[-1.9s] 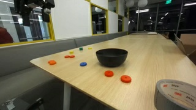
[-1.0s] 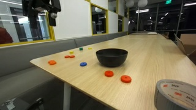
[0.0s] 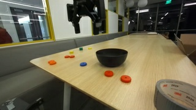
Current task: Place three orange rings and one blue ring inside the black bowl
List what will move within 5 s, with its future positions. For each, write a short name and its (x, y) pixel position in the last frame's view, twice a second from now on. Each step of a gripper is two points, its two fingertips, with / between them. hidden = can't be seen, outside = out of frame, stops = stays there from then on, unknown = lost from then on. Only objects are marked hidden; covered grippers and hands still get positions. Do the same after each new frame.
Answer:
red-orange ring: (109, 74) (109, 74) (109, 74) (109, 74) (109, 74) (109, 74) (109, 74) (109, 74) (109, 74) (109, 72) (109, 69)
gripper: (96, 35)/(79, 34) (106, 50)/(89, 47) (110, 65)/(94, 58) (113, 75)/(97, 66) (115, 78)/(99, 70) (116, 78)/(100, 70) (116, 78)/(100, 70) (117, 78)/(101, 70) (118, 77)/(101, 70) (114, 77)/(105, 73) (114, 75)/(106, 72)

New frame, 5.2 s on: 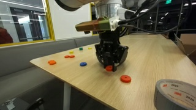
red-orange ring: (110, 68) (109, 51) (111, 38) (110, 44) hidden hidden hidden hidden hidden hidden hidden
gripper: (114, 71)/(106, 69) (114, 53)/(106, 51) (116, 38)/(109, 37) (114, 46)/(108, 44) (114, 55)/(105, 50) (124, 49)/(110, 44) (133, 50)/(115, 47) (127, 60)/(106, 56) (131, 73)/(107, 66) (132, 79)/(109, 71) (138, 79)/(115, 71)

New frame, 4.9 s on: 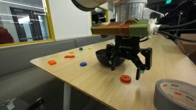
red-orange ring: (126, 79) (126, 79) (126, 79) (128, 80) (130, 78) (128, 67) (124, 49) (118, 43) hidden hidden hidden
gripper: (137, 79)/(114, 71) (139, 83)/(117, 74) (142, 85)/(118, 75) (139, 86)/(122, 78) (136, 83)/(126, 79) (135, 69)/(125, 66) (131, 48)/(122, 47) (120, 44)/(113, 43) (117, 47)/(107, 43) (108, 52)/(95, 47) (81, 53)/(70, 49)

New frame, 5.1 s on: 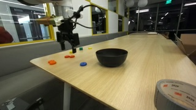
gripper: (75, 53)/(64, 50) (62, 57)/(50, 55) (57, 60)/(42, 61) (56, 60)/(40, 62) (60, 58)/(44, 61) (60, 59)/(44, 61) (59, 60)/(44, 62) (60, 61)/(44, 63) (58, 62)/(46, 64) (56, 63)/(49, 63) (59, 61)/(52, 61)

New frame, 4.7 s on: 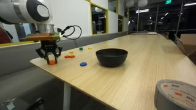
orange ring: (52, 63) (59, 57) (71, 46) (87, 38) (102, 38) (111, 47) (111, 52) hidden hidden hidden hidden
gripper: (56, 63)/(49, 63) (61, 58)/(54, 59) (73, 46)/(67, 47) (91, 38)/(85, 38) (108, 37)/(102, 38) (117, 47)/(110, 47) (116, 53)/(109, 52) (117, 53)/(107, 51) (110, 52)/(97, 49) (89, 52)/(80, 50) (83, 56)/(75, 54)

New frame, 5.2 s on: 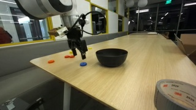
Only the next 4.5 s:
blue ring: (83, 64) (83, 64) (83, 64) (83, 64) (83, 64) (83, 64) (83, 64) (83, 63) (84, 61) (84, 58)
gripper: (84, 59)/(76, 56) (85, 63)/(78, 59) (87, 64)/(79, 59) (87, 66)/(80, 61) (87, 67)/(80, 62) (87, 67)/(80, 63) (87, 67)/(80, 63) (87, 68)/(81, 64) (86, 66)/(83, 64) (86, 63)/(83, 61)

